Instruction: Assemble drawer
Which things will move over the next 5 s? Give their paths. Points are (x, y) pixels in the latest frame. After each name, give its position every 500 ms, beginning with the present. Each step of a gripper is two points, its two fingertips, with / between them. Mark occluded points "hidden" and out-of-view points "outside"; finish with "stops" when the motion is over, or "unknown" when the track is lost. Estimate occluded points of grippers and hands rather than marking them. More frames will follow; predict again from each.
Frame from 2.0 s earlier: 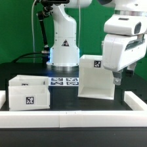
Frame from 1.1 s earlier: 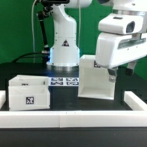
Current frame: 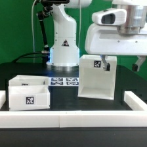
white drawer housing box: (97, 77) (97, 77) (97, 77) (97, 77) (97, 77) (97, 77) (98, 78) (99, 80) (101, 85) stops
gripper: (109, 68)/(132, 68) (105, 51)/(128, 51) (104, 51)/(126, 52) (104, 58)/(125, 59) (105, 62)/(126, 62) (112, 62)/(119, 62) (115, 62)/(116, 62) (117, 64)/(118, 64) (119, 69)/(120, 69) (120, 69)/(122, 69) (121, 69)/(123, 69)

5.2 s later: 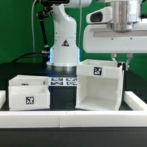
white drawer housing box: (100, 85) (103, 85) (107, 85) (112, 86) (119, 88) (122, 90) (122, 90) stops
gripper: (122, 69)/(123, 69) (118, 70)/(119, 70) (120, 70)/(121, 70) (121, 72)/(122, 72) (125, 75)/(126, 75) (128, 76)/(129, 77) (123, 76)/(133, 79) (110, 66)/(135, 66) (109, 65)/(136, 63) (93, 67)/(122, 63) (68, 65)/(94, 60)

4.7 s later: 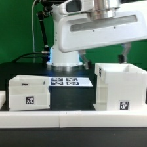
white drawer tray with knob: (29, 98) (29, 98) (29, 98) (29, 98) (29, 98) (29, 98) (29, 98) (29, 98) (32, 98) (37, 98) (42, 98)
gripper: (93, 68)/(121, 63) (57, 68)/(82, 63) (54, 70)/(80, 65) (44, 78)/(68, 75) (39, 84)/(62, 80) (35, 90)/(58, 87) (35, 98)/(57, 95) (37, 100)/(56, 97) (46, 99)/(48, 98) (46, 98)/(48, 98) (57, 96)/(59, 95)

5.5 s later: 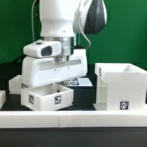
white drawer tray with knob: (47, 98) (56, 99) (64, 100) (71, 102) (75, 102) (80, 103) (82, 104) (85, 104) (87, 104) (88, 104) (89, 104)
gripper: (58, 97)/(59, 97) (59, 98)/(60, 97) (60, 97)/(61, 97) (63, 98)/(63, 98) (68, 99)/(68, 99) (72, 100)/(72, 100) (72, 100)/(72, 100) (76, 100)/(76, 100) (76, 100)/(76, 100) (77, 101)/(77, 100) (78, 101)/(78, 100)

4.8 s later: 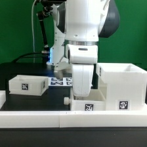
white drawer tray with knob: (88, 104) (90, 104) (92, 105) (94, 105) (94, 105) (94, 105) (94, 105) (94, 105) (96, 105) (104, 105) (112, 104)
gripper: (78, 101)/(78, 100) (81, 101)/(81, 100) (83, 101)/(83, 100) (84, 101)/(82, 97) (82, 92)/(80, 85) (73, 97)/(70, 88) (64, 98)/(61, 88) (61, 107)/(58, 96) (76, 109)/(73, 98) (78, 110)/(74, 98) (94, 109)/(89, 97)

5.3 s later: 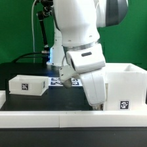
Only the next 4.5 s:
gripper: (96, 109)/(91, 97) (77, 108)/(75, 96) (55, 92)/(57, 83) (45, 83)/(49, 75) (42, 83)/(52, 75) (30, 76)/(49, 71) (29, 75)/(49, 72) (32, 75)/(52, 74) (35, 80)/(54, 79) (34, 87)/(54, 86)

